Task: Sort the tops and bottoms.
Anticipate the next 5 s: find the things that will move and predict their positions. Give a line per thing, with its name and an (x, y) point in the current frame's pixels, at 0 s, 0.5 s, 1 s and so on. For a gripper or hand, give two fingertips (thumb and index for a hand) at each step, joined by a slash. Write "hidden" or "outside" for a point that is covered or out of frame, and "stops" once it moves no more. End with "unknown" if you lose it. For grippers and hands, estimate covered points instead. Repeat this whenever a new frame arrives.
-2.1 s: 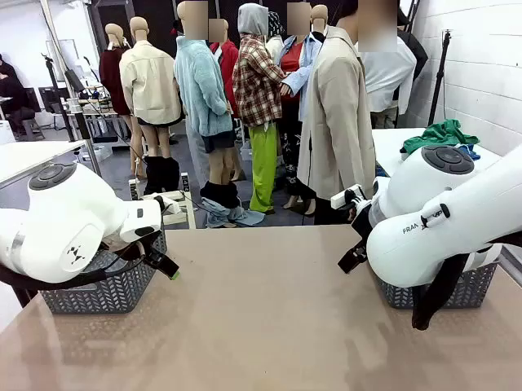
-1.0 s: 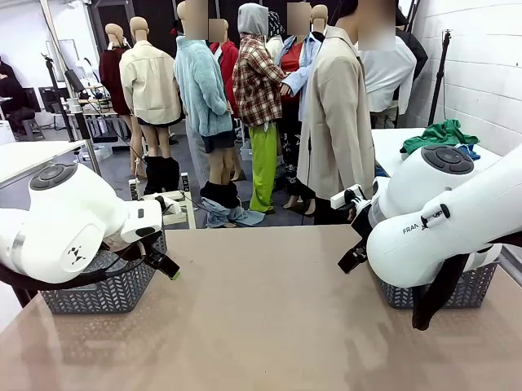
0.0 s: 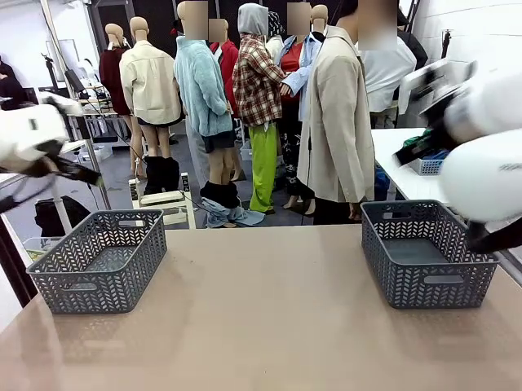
white perforated plastic basket: (435, 160) (435, 160) (432, 160) (405, 160) (347, 166) (304, 187) (277, 213) (266, 219) (264, 231) (263, 246) (256, 223)
green shorts: (440, 137) (440, 137) (438, 136) (415, 135) (353, 143) (305, 167) (277, 197) (272, 220) (280, 250) (291, 283) (295, 293)
bright blue shorts: (454, 154) (454, 154) (450, 154) (416, 155) (337, 161) (275, 182) (238, 209) (226, 228) (225, 251) (226, 275) (227, 282)
navy sleeveless top: hidden hidden hidden hidden hidden hidden hidden hidden hidden (253, 257) (247, 244)
dark navy garment: hidden hidden hidden hidden hidden hidden hidden hidden hidden (279, 261) (278, 250)
hand on the left: (358, 216)/(353, 221) (436, 164)/(434, 173) (444, 162)/(440, 171) (403, 158)/(398, 167) (316, 161)/(313, 171) (257, 173)/(254, 184) (226, 188)/(223, 200) (212, 202)/(210, 215) (210, 220)/(206, 233) (211, 239)/(203, 252) (204, 212)/(195, 227)
hand on the right: outside (403, 130)/(405, 136) (412, 134)/(417, 139) (395, 131)/(401, 138) (364, 140)/(372, 150) (341, 163)/(347, 177) (328, 190)/(329, 208) (325, 195)/(325, 215) (319, 213)/(328, 231) (311, 234)/(330, 252) (305, 201)/(321, 228)
robot's left gripper: (100, 182)/(67, 169) (15, 222)/outside (13, 233)/outside stops
robot's right gripper: (437, 141)/(399, 159) outside/(520, 140) outside outside stops

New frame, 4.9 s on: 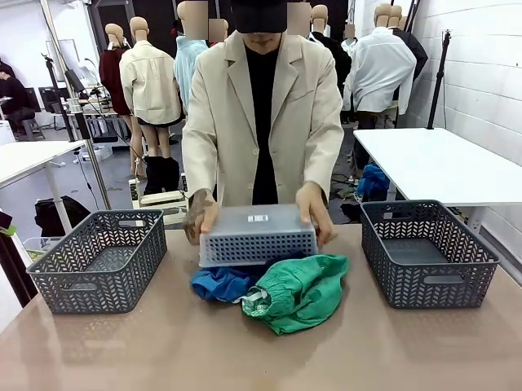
white perforated plastic basket: (258, 236) (249, 186) (237, 161) (241, 178) (290, 167) (335, 165) (381, 163) (427, 161) stops
dark navy garment: (278, 253) (280, 246) (287, 247) stops
hand on the left: (205, 231)/(197, 243) (201, 162)/(192, 183) (197, 133)/(198, 151) (202, 159)/(193, 169) (243, 158)/(242, 166) (310, 161)/(312, 169) (376, 164)/(382, 172) (443, 167)/(452, 175) (330, 197)/(331, 208) (239, 217)/(234, 227) (215, 227)/(210, 234)
hand on the right: (306, 222)/(322, 244) (300, 155)/(310, 184) (288, 140)/(291, 152) (286, 159)/(290, 169) (314, 148)/(328, 152) (348, 149)/(362, 152) (383, 149)/(396, 152) (417, 149)/(431, 152) (372, 190)/(383, 191) (331, 220)/(338, 225) (313, 222)/(320, 228)

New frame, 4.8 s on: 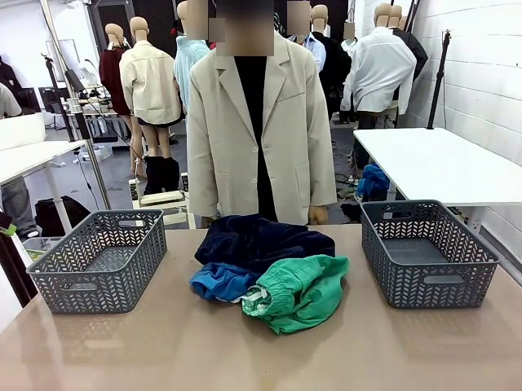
robot's left gripper: (12, 232)/outside (19, 223)/outside (94, 176)/(69, 157) (139, 183)/(123, 160) (134, 180)/(117, 158) (192, 188)/(185, 166) (204, 219)/(200, 200) (214, 238)/(211, 221) (220, 241)/(217, 224) (225, 248)/(221, 232) (223, 251)/(220, 237)

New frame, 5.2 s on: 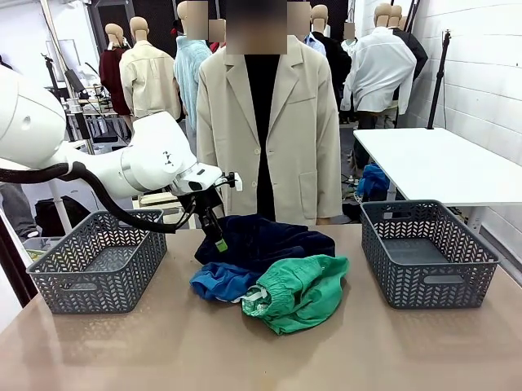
navy sleeveless top: (243, 241) (242, 241) (238, 236) (212, 192) (207, 142) (231, 123) (244, 132) (241, 131) (238, 129) (222, 118) (234, 124)
hand on the right: (316, 226)/(322, 232) (316, 226)/(323, 232) (317, 226)/(324, 232) (317, 226)/(324, 232) (318, 226)/(325, 232) (323, 225)/(332, 231) (336, 211)/(348, 216) (356, 180)/(369, 183) (375, 149)/(390, 151) (379, 144)/(393, 146) (386, 148)/(400, 151)
robot's left gripper: (223, 250)/(221, 239) (223, 246)/(223, 243) (222, 228)/(221, 228) (195, 129)/(194, 128) (193, 2)/(192, 1) outside stops

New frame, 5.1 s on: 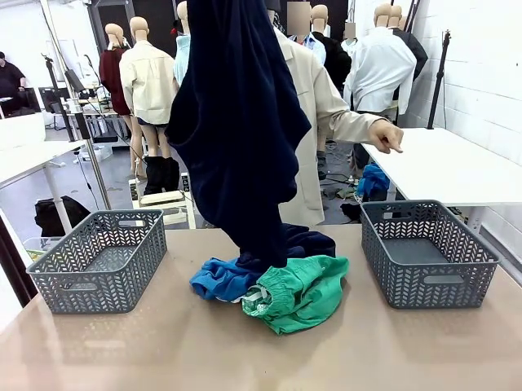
navy sleeveless top: (238, 126) (296, 110) (353, 94) (376, 108) (394, 115) (408, 111) (414, 156) (427, 189) (426, 196) (419, 230) (416, 248)
robot's left gripper: outside outside outside outside outside outside (439, 9)/(438, 8) (452, 88)/(451, 87) (451, 82)/(450, 81) (426, 169)/(425, 168) (417, 221)/(416, 221)

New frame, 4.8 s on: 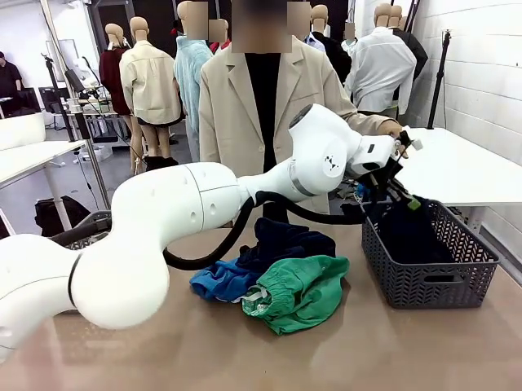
navy sleeveless top: (415, 244) (417, 253) (416, 248) (417, 254) stops
hand on the right: (396, 149)/(406, 157) (393, 150)/(402, 157) (395, 151)/(405, 160) (396, 153)/(407, 161) (396, 155)/(407, 163) (386, 168)/(396, 175) (340, 222)/(348, 224) (323, 224)/(330, 231) stops
robot's left gripper: (418, 205)/(417, 204) (414, 232)/(413, 232) (417, 218)/(411, 210) (413, 199)/(401, 183) (358, 200)/(342, 185) (351, 202)/(333, 189) (343, 198)/(325, 183) (264, 143)/(236, 134) (218, 167)/(185, 165) (222, 167)/(190, 165) (149, 193)/(114, 193)

